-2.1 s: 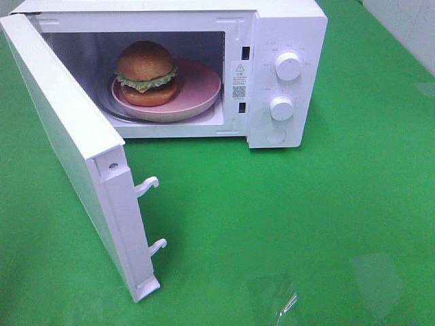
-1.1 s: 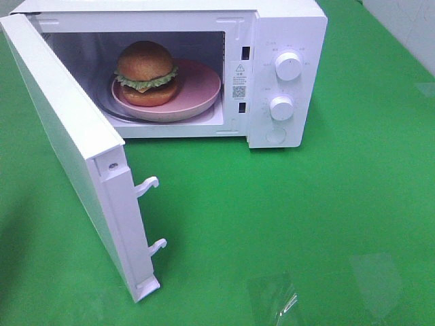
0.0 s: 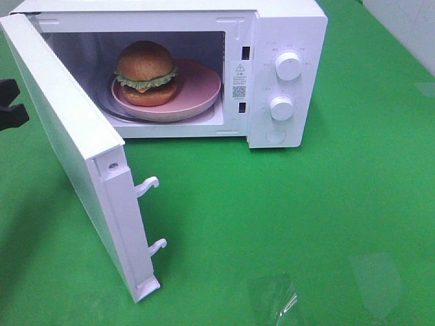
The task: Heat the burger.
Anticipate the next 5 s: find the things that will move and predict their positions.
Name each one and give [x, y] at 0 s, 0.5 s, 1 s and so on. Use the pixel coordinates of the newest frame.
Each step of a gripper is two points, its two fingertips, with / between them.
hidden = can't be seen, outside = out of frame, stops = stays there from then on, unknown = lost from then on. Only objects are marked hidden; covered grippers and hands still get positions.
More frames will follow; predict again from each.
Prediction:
white microwave door: [79, 146] [135, 104] [138, 96] [139, 88] [139, 86] stops
left gripper: [27, 115]/[18, 88] [77, 102]/[70, 76] [112, 97]/[103, 73] [159, 87]/[148, 65] [206, 80]/[193, 58] [252, 65]/[235, 44] [264, 84]/[257, 55] [269, 110]/[273, 71] [184, 170]/[201, 121] [109, 143]/[122, 87] outside

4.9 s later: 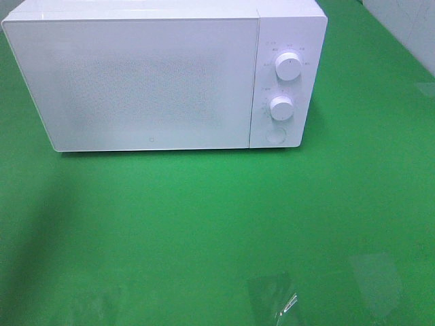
right gripper: outside outside outside outside outside outside outside [423, 88]/[434, 72] [402, 94]/[420, 81] [368, 103]/[396, 95] [333, 113]/[372, 110]

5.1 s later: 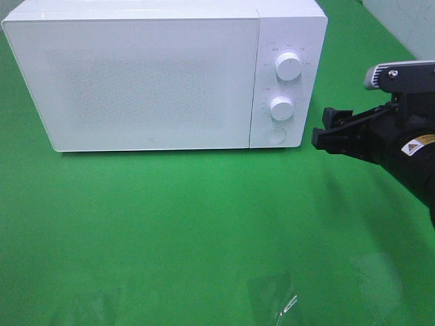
right gripper: [326, 115]/[368, 113] [299, 121]/[346, 119] [276, 120]/[325, 118] [261, 117]/[311, 116] [257, 112]/[307, 111] [260, 109]/[301, 108] [270, 108]/[293, 109] [273, 104]/[290, 113] [279, 100]/[283, 118] stops

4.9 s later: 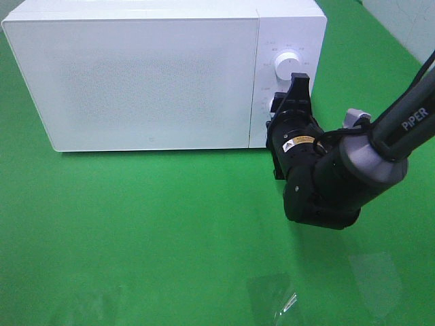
right gripper: [281, 98]/[281, 120] [281, 98]/[281, 120] [274, 106]/[287, 119] [266, 114]/[293, 118] [259, 122]/[299, 117] [318, 130]/[338, 105] [369, 159]/[405, 121] outside outside outside outside

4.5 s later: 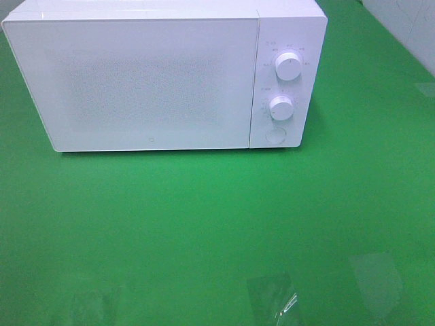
right gripper: outside outside outside outside outside [415, 90]/[413, 72] [347, 108]/[352, 99] [292, 136]/[298, 132] [299, 147]/[302, 151] [291, 156]/[293, 164] [283, 141]/[284, 147]

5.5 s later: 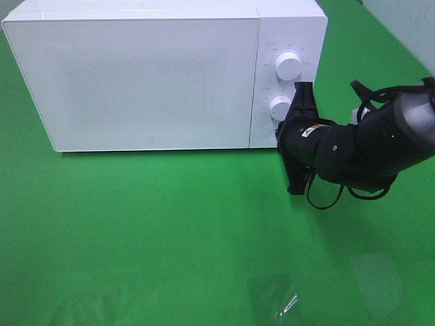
white microwave door: [139, 84] [139, 84] [139, 84] [134, 95] [104, 134] [76, 147] [74, 147] stops
right gripper: [278, 131]/[279, 138] [277, 132]/[277, 138] [275, 132]/[276, 139] [274, 132]/[275, 139] [274, 132]/[275, 139] [274, 134]/[275, 140] [273, 145]/[276, 146] [272, 155]/[276, 152] [277, 166]/[284, 161] [306, 170]/[313, 176] [308, 147]/[310, 151]

